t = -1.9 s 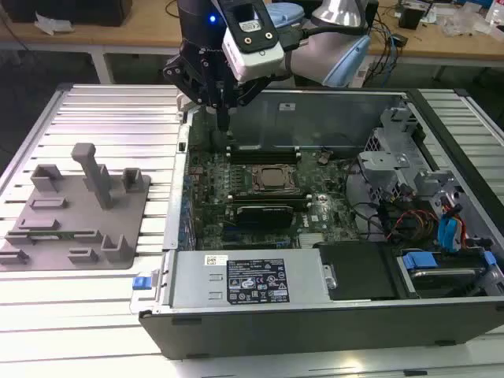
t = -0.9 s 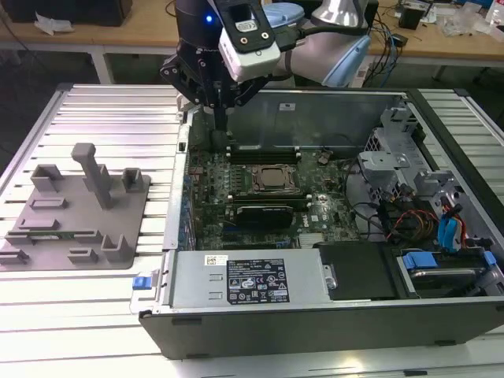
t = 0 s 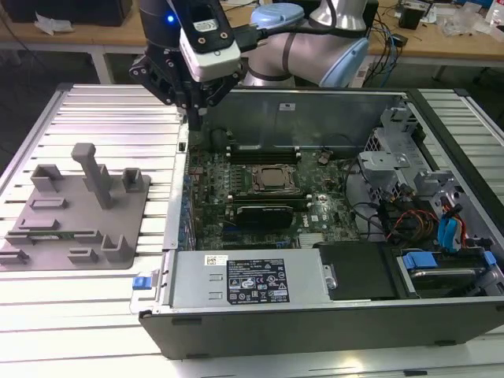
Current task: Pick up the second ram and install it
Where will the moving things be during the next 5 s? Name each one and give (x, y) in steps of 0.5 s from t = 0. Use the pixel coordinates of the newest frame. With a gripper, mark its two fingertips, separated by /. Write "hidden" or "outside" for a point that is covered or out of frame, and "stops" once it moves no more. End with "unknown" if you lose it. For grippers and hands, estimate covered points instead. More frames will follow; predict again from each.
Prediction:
gripper: (198, 142)/(198, 142) (189, 142)/(189, 142) (175, 143)/(175, 143) (164, 143)/(164, 143) (147, 144)/(147, 144) (126, 147)/(126, 147) (108, 150)/(108, 150) (97, 157)/(97, 157) (86, 162)/(86, 162) (77, 166)/(77, 166) (69, 171)/(69, 171)

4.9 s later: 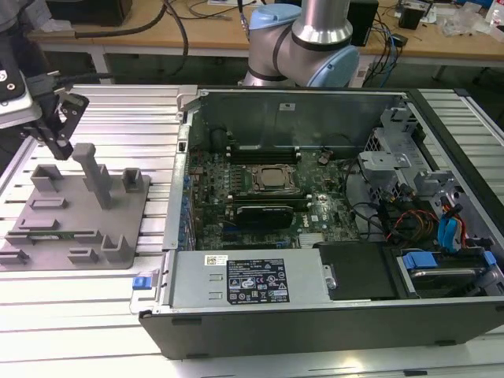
gripper: (71, 170)/(71, 170) (63, 176)/(63, 176) (57, 183)/(57, 183) (53, 188)/(53, 188) (48, 198)/(48, 198) (46, 204)/(46, 204) stops

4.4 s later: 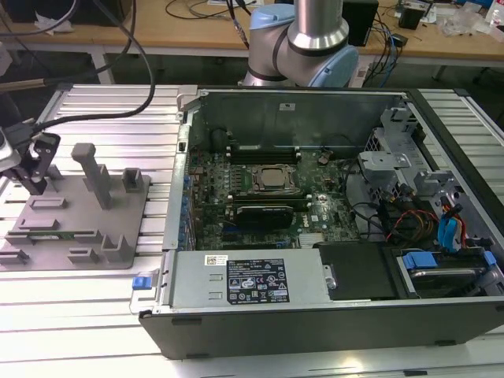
gripper: (45, 204)/(45, 204) (45, 204)/(45, 204) (44, 204)/(44, 204) (43, 204)/(43, 204) (42, 205)/(42, 205) (41, 206)/(41, 206) (41, 206)/(41, 206) (40, 207)/(40, 207) (39, 207)/(39, 207) (39, 210)/(39, 210) (40, 213)/(40, 213)

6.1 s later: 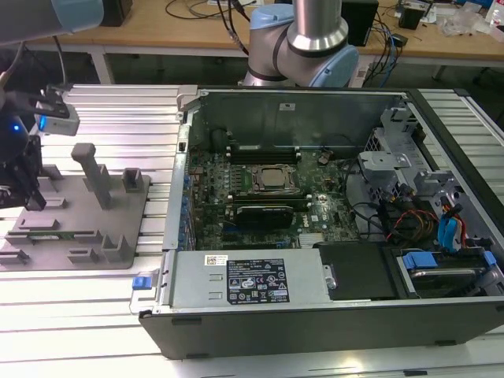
gripper: (43, 220)/(43, 220) (43, 222)/(43, 222) (43, 224)/(43, 224) (43, 228)/(43, 228) (43, 231)/(43, 231) (43, 235)/(43, 235) (44, 239)/(44, 239) (45, 241)/(45, 241) (45, 241)/(45, 241) (47, 236)/(44, 246) (47, 239)/(44, 248)

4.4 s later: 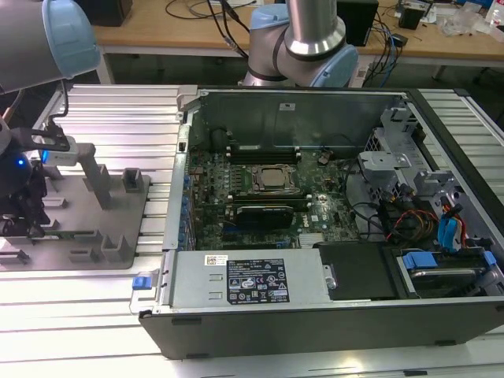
green RAM stick: (52, 235) (52, 235) (52, 235) (52, 235) (52, 235) (52, 234) (52, 234) (51, 233) (48, 230) (44, 225) (40, 219)

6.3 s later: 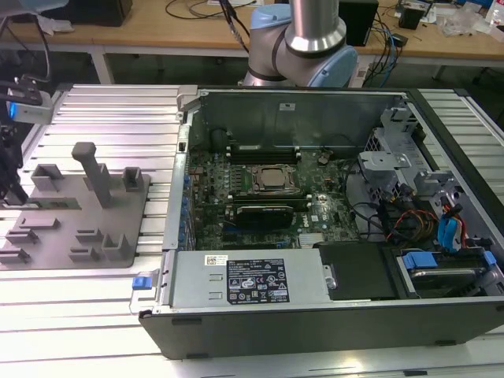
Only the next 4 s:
green RAM stick: (29, 204) (25, 198) (20, 190) (14, 181) (8, 173) (4, 160) (1, 145) (0, 129) (0, 120)
gripper: (26, 215)/(26, 215) (24, 211)/(24, 211) (19, 203)/(19, 203) (13, 196)/(13, 196) (7, 186)/(7, 186) outside outside outside outside

